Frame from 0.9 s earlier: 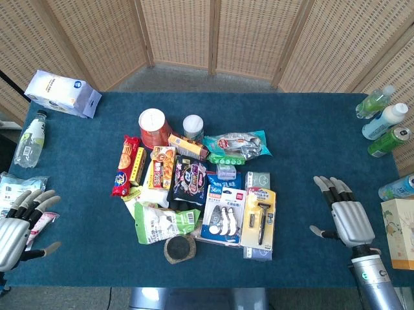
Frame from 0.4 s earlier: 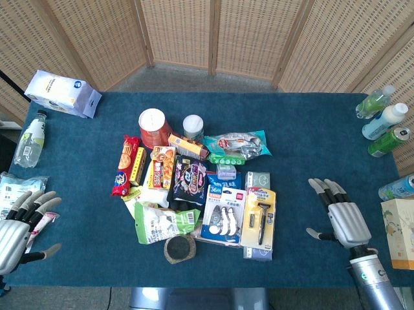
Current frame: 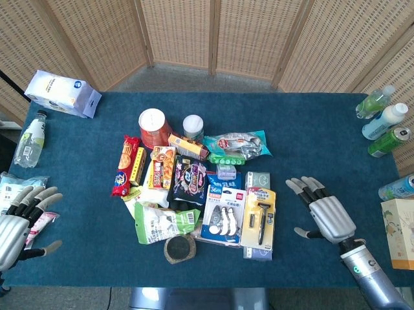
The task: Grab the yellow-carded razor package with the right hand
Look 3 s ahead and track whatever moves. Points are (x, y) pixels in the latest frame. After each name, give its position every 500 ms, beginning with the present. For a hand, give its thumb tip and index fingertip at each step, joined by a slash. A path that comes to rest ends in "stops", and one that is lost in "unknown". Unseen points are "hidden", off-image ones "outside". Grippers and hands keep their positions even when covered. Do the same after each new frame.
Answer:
yellow-carded razor package: (259, 218) (259, 218) (259, 218) (260, 225) (264, 231) (264, 224) (261, 209)
long pastel tissue multipack: (257, 216) (257, 216) (257, 216) (260, 218) (262, 221) stops
left robot hand: (61, 242)/(62, 195) (60, 241)/(61, 192) (58, 241)/(57, 193) (55, 241)/(52, 192) (53, 240)/(48, 190) stops
right robot hand: (294, 229)/(287, 181) (277, 236)/(254, 197) (279, 238)/(253, 202) (278, 238)/(259, 210) (276, 234)/(265, 212) (275, 222)/(266, 200) (274, 208)/(266, 185)

